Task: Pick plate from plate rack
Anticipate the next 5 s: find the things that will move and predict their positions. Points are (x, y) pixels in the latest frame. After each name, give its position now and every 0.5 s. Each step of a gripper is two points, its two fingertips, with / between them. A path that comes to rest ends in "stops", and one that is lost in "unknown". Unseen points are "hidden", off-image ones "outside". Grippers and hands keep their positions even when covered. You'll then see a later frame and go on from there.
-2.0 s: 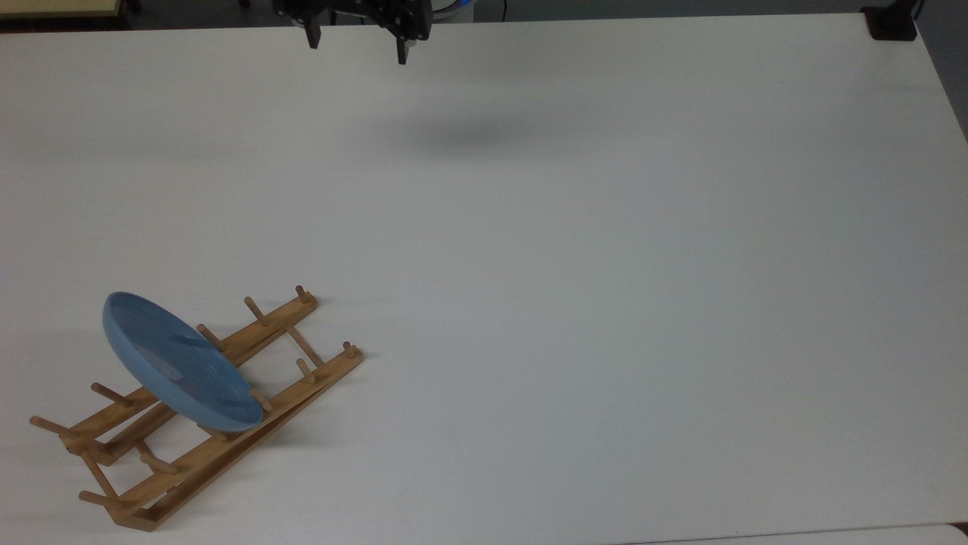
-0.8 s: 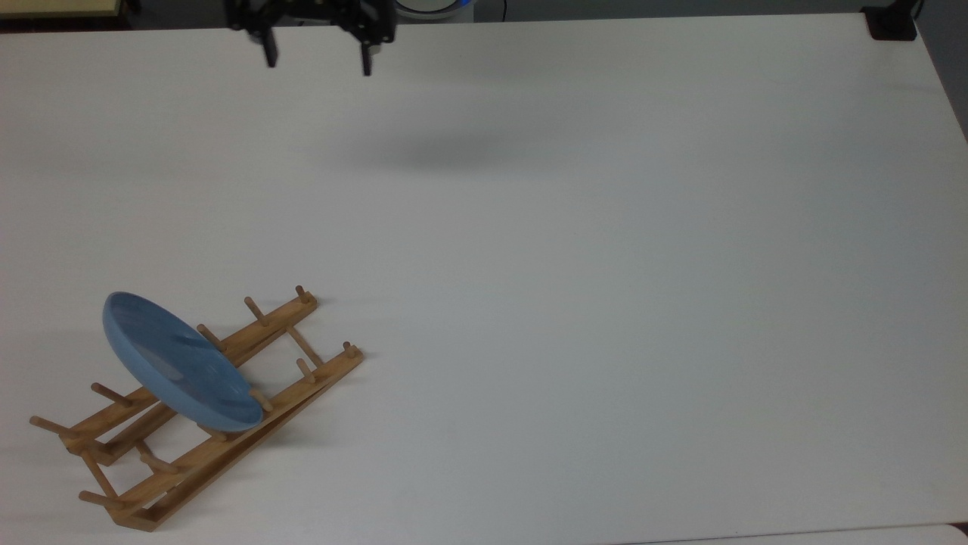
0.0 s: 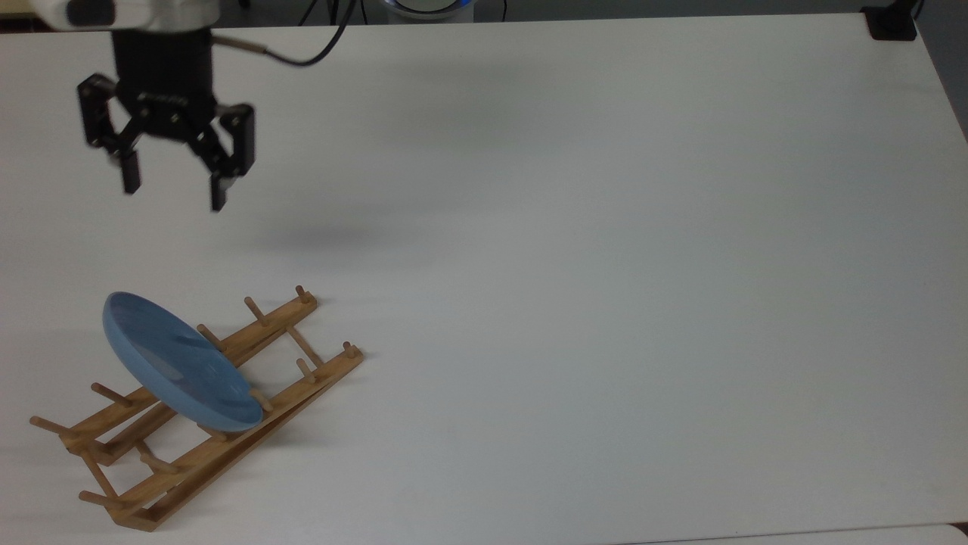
gripper: (138, 188)/(218, 204) (115, 283)/(164, 294) (96, 302)/(140, 313) (79, 297)/(118, 307) (68, 300)/(100, 309) (55, 296)/(89, 305) (41, 286)/(78, 295) (83, 294)/(119, 301) (96, 301)/(132, 307) (97, 307)/(132, 312) (101, 307)/(114, 309)

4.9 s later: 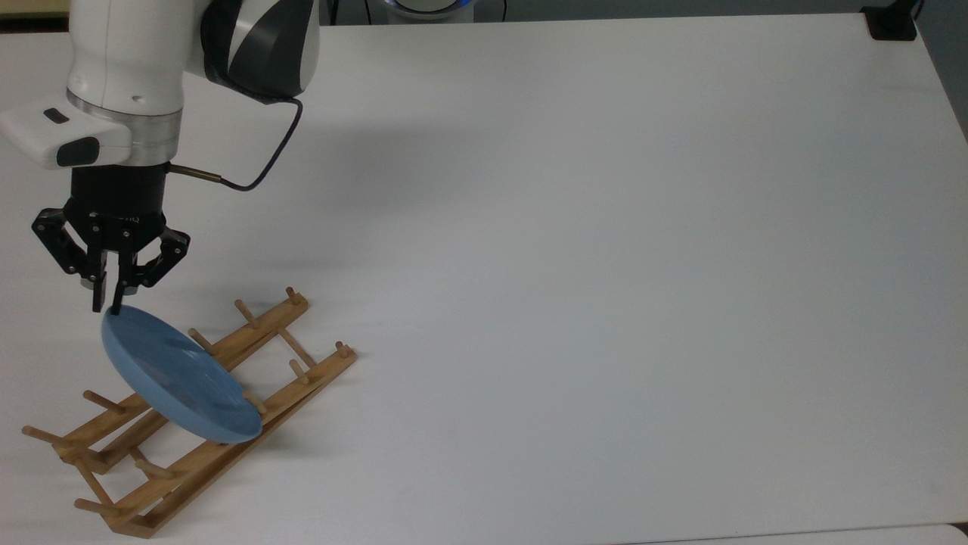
blue plate: (181, 374) (180, 372) (179, 369) (181, 370) (187, 366) (178, 361) (159, 333) (237, 283) (348, 202) (395, 151) (407, 149)
gripper: (98, 307)/(117, 310) (104, 308)/(107, 308) (96, 305)/(100, 306) (91, 305)/(115, 309) (98, 319)/(119, 322) (95, 320)/(101, 320) (39, 286)/(45, 288) (136, 247)/(141, 248) (275, 190)/(279, 190) (330, 157)/(333, 154) (348, 192)/(364, 178)

